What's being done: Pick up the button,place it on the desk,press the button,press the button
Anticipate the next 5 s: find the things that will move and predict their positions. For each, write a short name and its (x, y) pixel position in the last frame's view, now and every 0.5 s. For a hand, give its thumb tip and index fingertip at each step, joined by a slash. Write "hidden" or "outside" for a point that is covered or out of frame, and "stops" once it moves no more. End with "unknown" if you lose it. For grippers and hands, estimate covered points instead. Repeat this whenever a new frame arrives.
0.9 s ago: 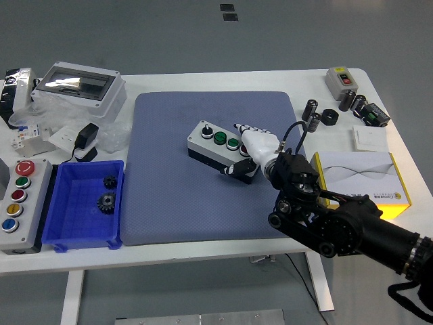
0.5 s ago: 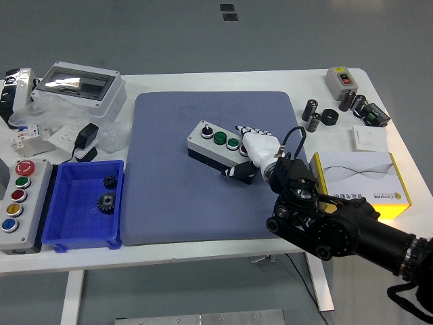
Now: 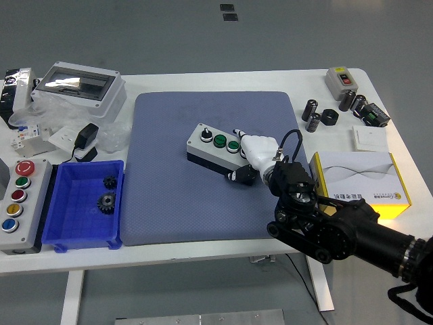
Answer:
grey push-button control box: (224, 153) (214, 150) (219, 173) (238, 181) (238, 182) (237, 177) stops
white and black robot hand: (227, 177)/(234, 131) (221, 173)/(223, 131) (227, 196)/(218, 149) (247, 201)/(238, 159) (246, 201)/(233, 156) (245, 192)/(231, 154) (250, 188)/(235, 151) (276, 160)/(260, 119) (281, 182)/(262, 160) (280, 177)/(263, 162) (276, 171)/(258, 157)

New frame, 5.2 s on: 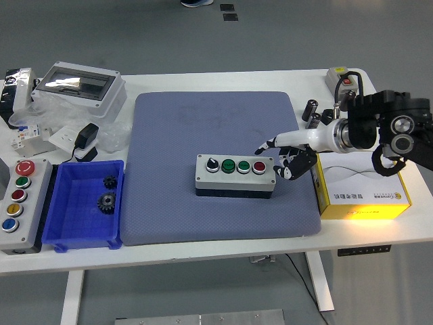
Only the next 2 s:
white and black robot hand: (274, 168)/(255, 154) (284, 123)/(273, 97) (313, 87)/(319, 47) (341, 99)/(356, 68) (361, 79)/(369, 71)

